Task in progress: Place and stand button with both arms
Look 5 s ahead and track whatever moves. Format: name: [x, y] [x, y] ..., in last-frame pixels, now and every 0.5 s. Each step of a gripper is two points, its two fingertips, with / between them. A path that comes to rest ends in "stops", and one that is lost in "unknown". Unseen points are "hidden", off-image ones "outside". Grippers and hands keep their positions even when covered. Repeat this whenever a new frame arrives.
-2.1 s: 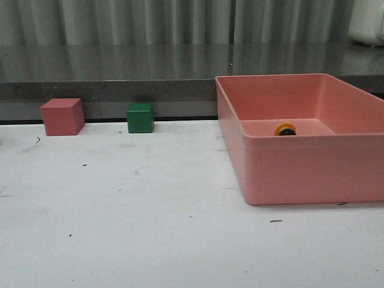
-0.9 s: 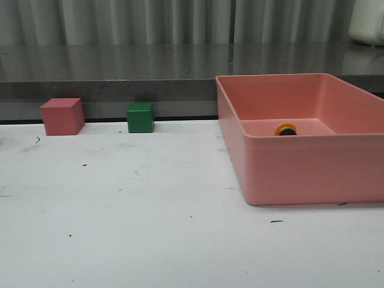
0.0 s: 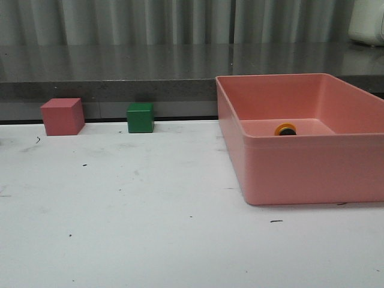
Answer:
yellow-capped push button: [290, 143] [290, 143] [290, 143] [290, 143] [290, 143] [290, 143] [290, 143] [290, 143] [290, 143] [292, 143] [292, 118]
robot's right gripper: outside outside outside outside outside outside [344, 48]/outside [285, 99]/[326, 99] [275, 140]/[315, 141] [276, 152]/[308, 152] [284, 131]/[306, 131]

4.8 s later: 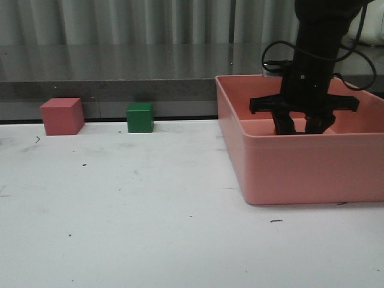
yellow-capped push button: [294, 143] [287, 84] [183, 85] [110, 148] [111, 185] stops
robot's right gripper: [281, 149]/[303, 149] [272, 91]/[296, 92] [154, 87]/[182, 89] [93, 172]/[123, 170] [93, 194]/[121, 197] [88, 186]/[124, 189] [85, 36]/[125, 36] outside outside outside outside

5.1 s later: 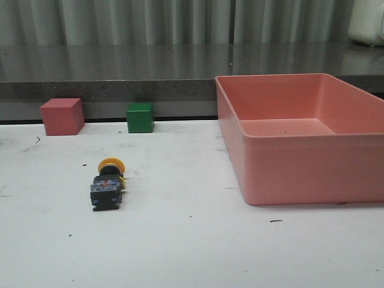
yellow-capped push button: [108, 184] [108, 184] [108, 184] [108, 184] [108, 184] [108, 184] [108, 184] [107, 184] [86, 167] [38, 128] hidden
robot's left gripper: outside outside outside outside/[2, 61] [41, 118]/[93, 118] [66, 151]/[114, 151] [87, 175]/[132, 172] [97, 188]/[128, 185] [98, 181]/[121, 180] [41, 123]/[66, 124] outside

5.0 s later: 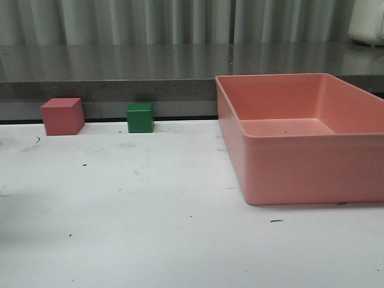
robot's left gripper: outside outside outside/[15, 131] [9, 166]/[30, 166] [12, 168]/[33, 168] [2, 152]/[36, 152] outside/[14, 98] outside outside stops

